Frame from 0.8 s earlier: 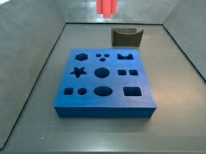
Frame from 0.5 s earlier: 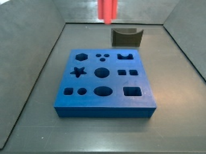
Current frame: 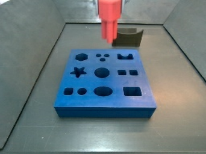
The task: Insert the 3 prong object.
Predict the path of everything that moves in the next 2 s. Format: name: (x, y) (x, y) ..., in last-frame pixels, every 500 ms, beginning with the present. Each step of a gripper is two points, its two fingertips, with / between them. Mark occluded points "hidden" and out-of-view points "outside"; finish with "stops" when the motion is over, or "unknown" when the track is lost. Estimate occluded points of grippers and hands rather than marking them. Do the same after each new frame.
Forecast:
red three-prong peg: (110, 19) (107, 27) (104, 35) (102, 44) (102, 52)
robot gripper: (98, 15)/(122, 14) (95, 23)/(119, 23) (93, 32)/(115, 32) (92, 42)/(113, 42) (92, 51)/(112, 51)

